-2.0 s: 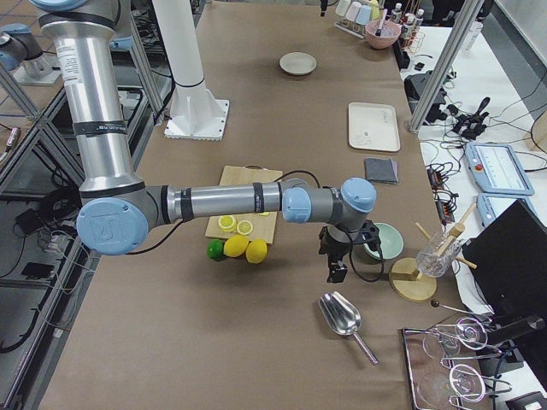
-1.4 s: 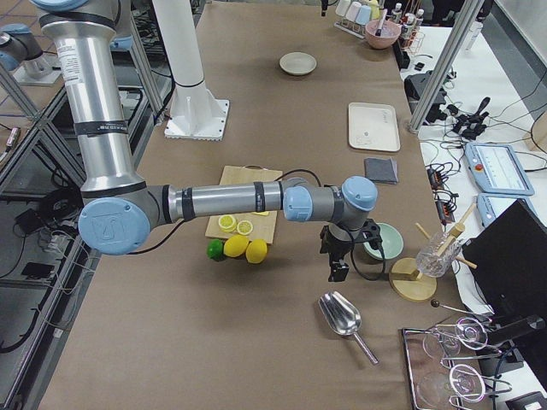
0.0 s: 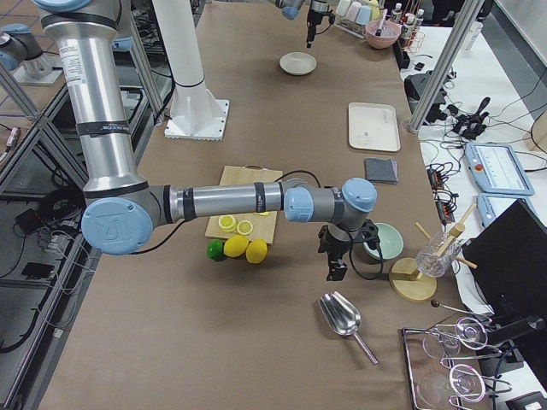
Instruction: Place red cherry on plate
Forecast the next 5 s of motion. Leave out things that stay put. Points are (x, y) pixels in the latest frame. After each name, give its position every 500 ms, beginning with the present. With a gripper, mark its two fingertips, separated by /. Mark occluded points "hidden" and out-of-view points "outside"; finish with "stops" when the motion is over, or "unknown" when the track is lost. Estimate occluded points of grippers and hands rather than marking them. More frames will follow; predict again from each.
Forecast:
cream round plate: (297, 63) (297, 63) (297, 63) (299, 64) (302, 66) (306, 71) (312, 83) (316, 94) (311, 106) (306, 118) (303, 126)
robot's left gripper: (308, 43)/(309, 48) (301, 50)/(300, 55) (299, 51)/(299, 56) (297, 56)/(297, 58) (297, 58)/(297, 59) (308, 57)/(308, 57) (316, 67)/(316, 68) (304, 93)/(304, 93) (294, 112)/(295, 112) (295, 110)/(298, 113) (318, 68)/(323, 74)

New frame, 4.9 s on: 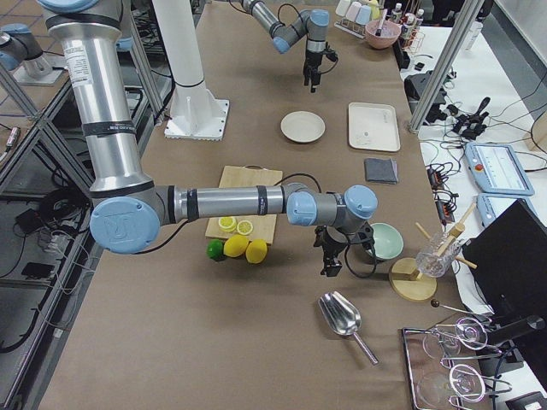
robot's left gripper: (310, 81)/(316, 87) (328, 40)/(329, 47) (322, 21)/(320, 28) (319, 15)/(316, 23) stops
robot's right gripper: (317, 247)/(324, 273) (318, 245)/(325, 271) (316, 247)/(323, 273) (318, 239)/(322, 264) (308, 189)/(306, 210) (279, 162)/(274, 180) (260, 160)/(254, 178) (258, 178)/(252, 196) (256, 186)/(251, 203) (255, 187)/(250, 204) (255, 189)/(253, 198)

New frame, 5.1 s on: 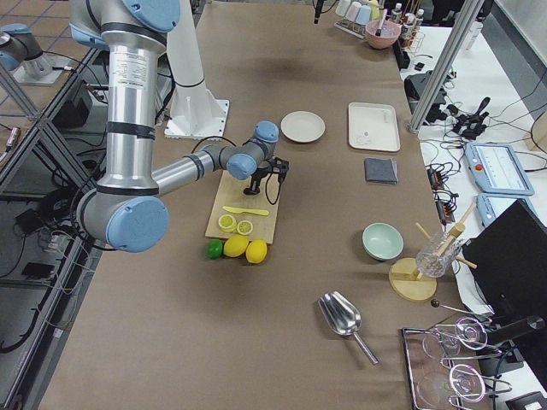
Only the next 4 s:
pair of dark red cherries: (250, 191) (266, 170) (283, 150) (301, 131) (309, 121) (306, 127) stops
robot's right gripper: (255, 190)/(254, 195) (265, 175)/(264, 179) (290, 141)/(289, 145) (317, 118)/(315, 121) (313, 120)/(312, 123) (309, 121)/(305, 130) (316, 130)/(311, 145) (329, 162)/(328, 180) (329, 210)/(335, 232)

